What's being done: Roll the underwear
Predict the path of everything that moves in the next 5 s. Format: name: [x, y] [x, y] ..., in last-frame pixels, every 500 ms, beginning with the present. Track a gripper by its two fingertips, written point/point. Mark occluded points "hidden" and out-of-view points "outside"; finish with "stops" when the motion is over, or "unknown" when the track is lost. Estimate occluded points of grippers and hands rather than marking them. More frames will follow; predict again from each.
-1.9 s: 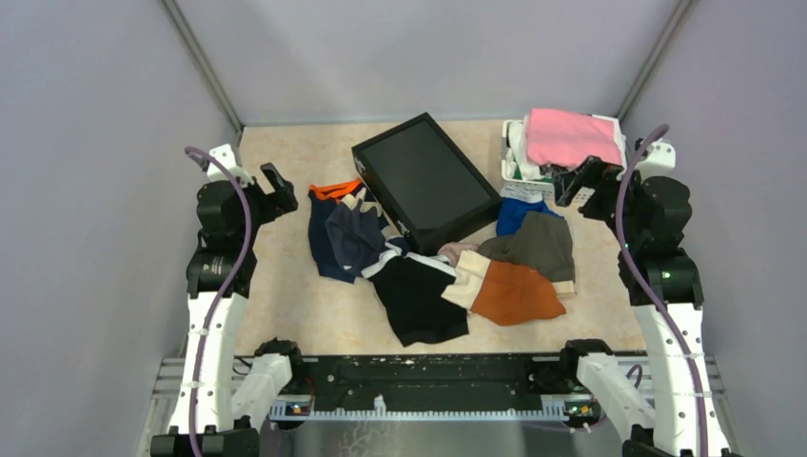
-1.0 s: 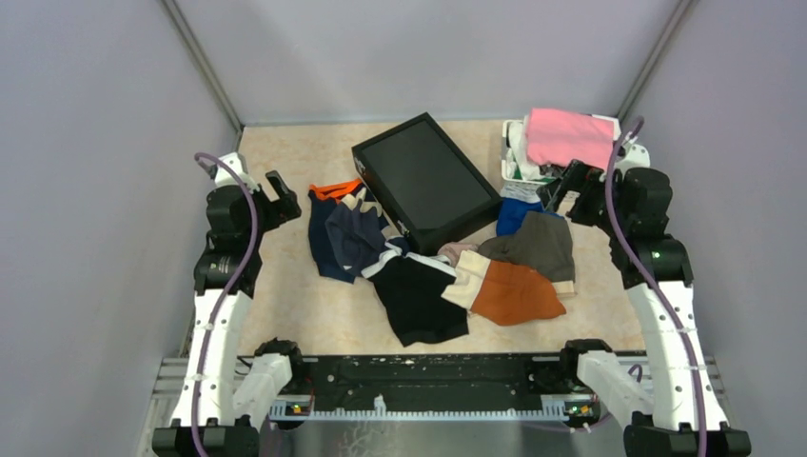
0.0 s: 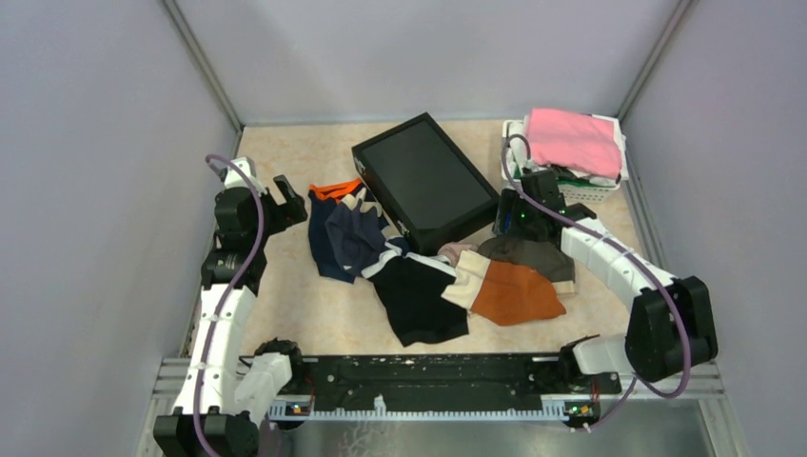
black case with glass lid: [426, 182] [421, 179] [415, 175] [412, 173] [412, 173] [412, 173] [412, 173] [412, 173] [412, 174] [410, 178] [404, 185]
navy underwear with orange waistband: [335, 230] [335, 230] [335, 230] [335, 230] [335, 230] [335, 230] [335, 230] [335, 230] [335, 230] [332, 233] [323, 242]
navy underwear with cream waistband: [359, 235] [359, 235] [359, 235] [359, 235] [359, 235] [359, 235] [359, 235] [359, 235] [359, 235] [355, 238] [344, 247]
robot's right gripper: [494, 229]/[519, 233] [483, 218]/[504, 221] [472, 197]/[497, 196] [441, 174]/[472, 167] [385, 210]/[405, 197] [386, 217]/[403, 205] [390, 219]/[400, 210] [392, 216]/[397, 212] [395, 215]/[396, 214] [387, 219]/[388, 218] [376, 221]/[376, 220]

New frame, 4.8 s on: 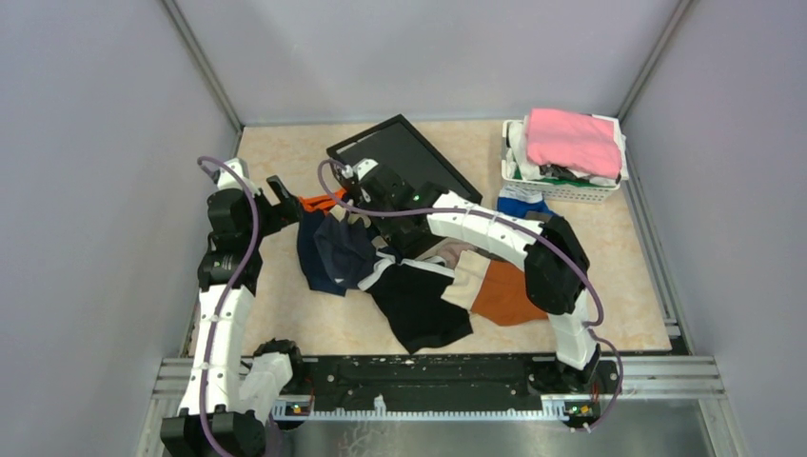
black case with glass lid: [405, 186] [401, 184] [405, 178] [409, 172] [413, 166] stops
robot's left gripper: [261, 212]/[295, 199] [279, 206]/[310, 196] [357, 194]/[380, 191] [378, 205]/[400, 199] [376, 205]/[400, 199] [376, 203]/[400, 199] [376, 203]/[400, 199] [374, 196]/[400, 190] [320, 160]/[344, 148] [292, 197]/[313, 181] [282, 199]/[306, 183]
robot's right gripper: [379, 225]/[380, 225] [381, 201]/[381, 201] [405, 166]/[405, 166] [429, 141]/[429, 141] [470, 112]/[471, 112] [483, 104]/[485, 106] [507, 94]/[512, 100] [530, 104]/[542, 109] [489, 201]/[506, 200] [464, 237]/[479, 234] [463, 227]/[479, 222]

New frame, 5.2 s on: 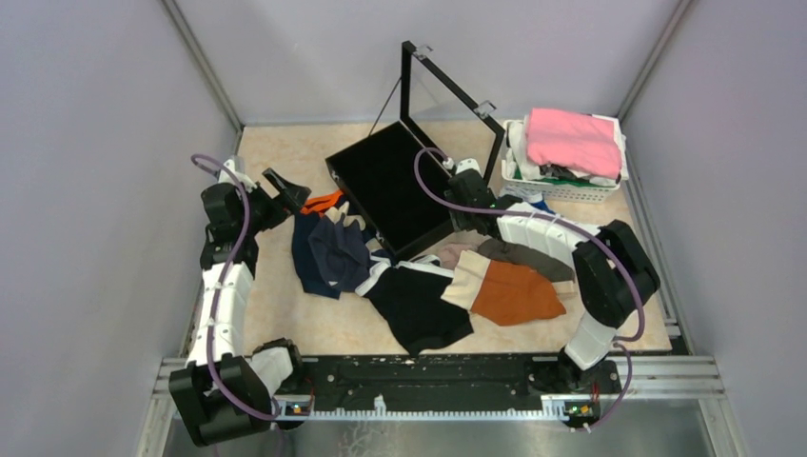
black case with glass lid: [416, 164] [410, 153] [404, 143] [400, 134] stops
blue underwear with white trim: [525, 218] [525, 218] [525, 218] [525, 218] [525, 218] [525, 218] [525, 218] [525, 218] [525, 218] [525, 218] [506, 225]
rust orange underwear: [503, 289] [503, 289] [503, 289] [503, 289] [503, 289] [505, 283] [519, 244] [548, 221] [589, 210] [595, 213] [581, 214]
olive underwear with beige waistband: [527, 258] [527, 258] [527, 258] [527, 258] [527, 258] [527, 258] [527, 258] [527, 258] [527, 258] [522, 257] [457, 255]
black underwear with white waistband: [417, 303] [417, 303] [417, 303] [417, 303] [417, 303] [417, 303] [417, 303] [417, 303] [417, 303] [417, 303] [383, 320]
pale pink and beige underwear: [472, 273] [472, 273] [472, 273] [472, 273] [472, 273] [472, 273] [472, 273] [472, 273] [472, 273] [473, 277] [433, 286]
robot's left gripper: [283, 205]/[307, 189] [283, 209]/[307, 194] [285, 214]/[310, 200] [326, 220]/[355, 213] [333, 228]/[364, 223] [334, 230]/[364, 225] [344, 231]/[375, 229] [407, 229]/[440, 237] [472, 235]/[503, 251] [473, 256]/[493, 270] [418, 282]/[422, 283]
robot's right gripper: [460, 219]/[476, 214] [458, 195]/[475, 189] [454, 169]/[475, 163] [465, 184]/[497, 177] [491, 274]/[522, 276] [502, 292]/[509, 292] [516, 236]/[517, 237] [602, 152]/[603, 152] [642, 149]/[643, 150] [627, 162]/[628, 162] [612, 167]/[612, 167]

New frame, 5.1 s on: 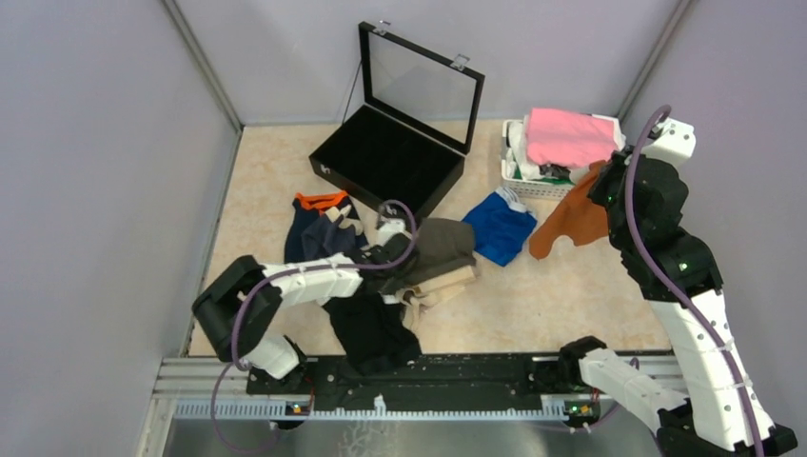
rust orange underwear: [576, 213] [571, 216] [567, 219] [561, 220] [557, 221] [556, 222] [535, 224] [429, 229] [339, 218] [332, 221] [332, 221]
olive underwear with beige waistband: [434, 255] [386, 238] [347, 224] [341, 221] [342, 215] [342, 205] stops
black underwear with white waistband: [371, 326] [350, 314] [334, 300] [330, 297] [330, 278] [327, 249] [317, 241] stops
navy underwear with orange waistband: [315, 239] [287, 235] [259, 231] [255, 228] [251, 223] [241, 214] [235, 207] stops
navy underwear with cream waistband: [334, 244] [306, 240] [279, 237] [273, 234] [267, 228] [257, 219] [251, 212] stops
pale pink and beige underwear: [417, 289] [383, 263] [354, 241] [348, 236] [347, 229] [345, 219] [341, 213] [340, 213] hidden hidden hidden
robot's left gripper: [392, 279]/[395, 279] [322, 250]/[325, 248] [296, 230]/[323, 213] [293, 298]/[316, 274] [311, 307]/[322, 294] [301, 244]/[314, 229] [288, 236]/[313, 212] [243, 202]/[276, 178] [213, 214]/[249, 187] [242, 224]/[277, 203] [271, 223]/[304, 205]
robot's right gripper: [606, 166]/[606, 166] [597, 164]/[598, 165] [593, 169]/[594, 169] [580, 177]/[581, 177] [578, 177]/[579, 177] [578, 180]/[579, 180] [556, 181]/[556, 181] [409, 212]/[409, 212] [298, 183]/[304, 177] [353, 215]/[371, 200] [507, 199]/[536, 202]

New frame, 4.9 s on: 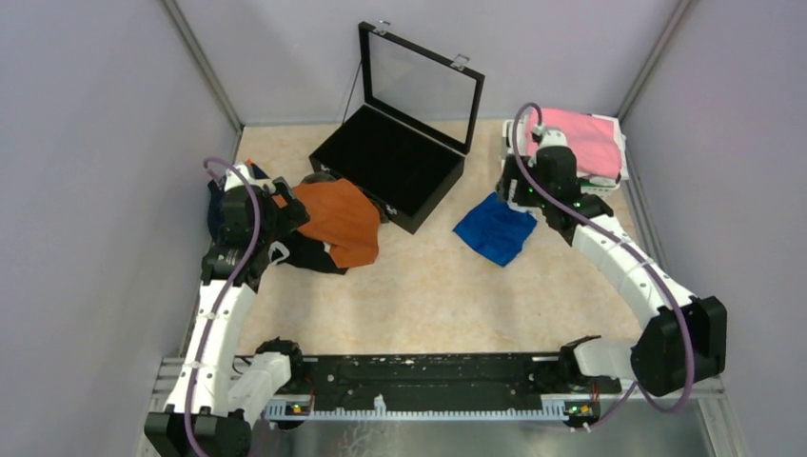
blue underwear with white trim: [496, 227] [496, 227] [491, 228] [474, 234] [454, 244] [454, 246] [454, 246] [452, 243] [438, 242] [412, 224] [476, 296]
robot's left gripper: [268, 224]/[301, 206] [282, 225]/[313, 209] [287, 227]/[318, 211] [303, 224]/[332, 211] [344, 232]/[374, 228] [381, 266]/[410, 266] [402, 276]/[428, 280] [415, 257]/[415, 257] [414, 237]/[414, 237] [403, 192]/[403, 192] [461, 289]/[478, 308]
robot's right gripper: [497, 187]/[527, 188] [507, 213]/[528, 218] [518, 203]/[519, 203] [454, 270]/[465, 265] [481, 244]/[507, 244] [467, 215]/[491, 217] [459, 225]/[476, 225] [470, 201]/[470, 201] [474, 218]/[487, 219] [503, 215]/[518, 217] [515, 217]/[534, 220]

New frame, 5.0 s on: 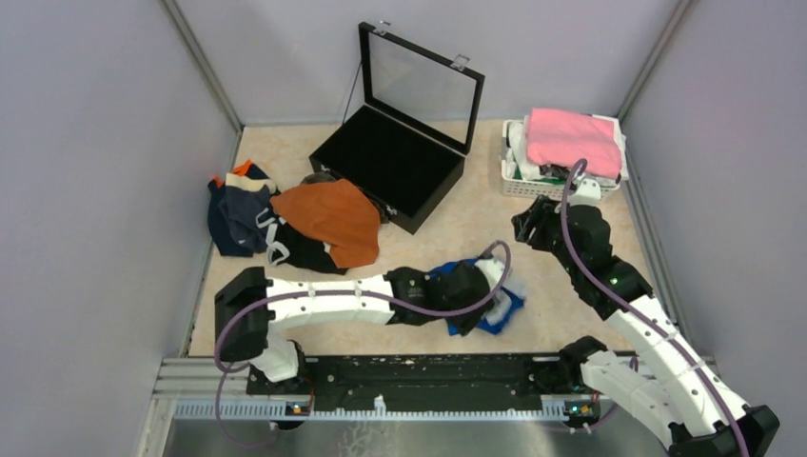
blue underwear with white trim: [477, 297] [491, 303] [490, 303] [490, 303] [491, 302] [498, 297] [512, 298] [513, 298] [492, 286] [466, 274] [461, 273]
robot's left gripper: [457, 295]/[475, 316] [409, 281]/[441, 295] [363, 279]/[397, 276] [350, 280]/[383, 274] [348, 280]/[381, 273] [346, 275]/[380, 269] [400, 260]/[431, 264] [459, 292]/[486, 304] [466, 292]/[467, 292] [405, 243]/[429, 251] [410, 234]/[434, 243]
robot's right gripper: [515, 217]/[534, 221] [485, 238]/[506, 237] [436, 258]/[450, 248] [431, 280]/[441, 272] [440, 267]/[444, 264] [494, 244]/[495, 244] [510, 236]/[528, 244] [519, 234]/[536, 242] [520, 242]/[537, 249] [505, 246]/[525, 252] [496, 239]/[517, 241]

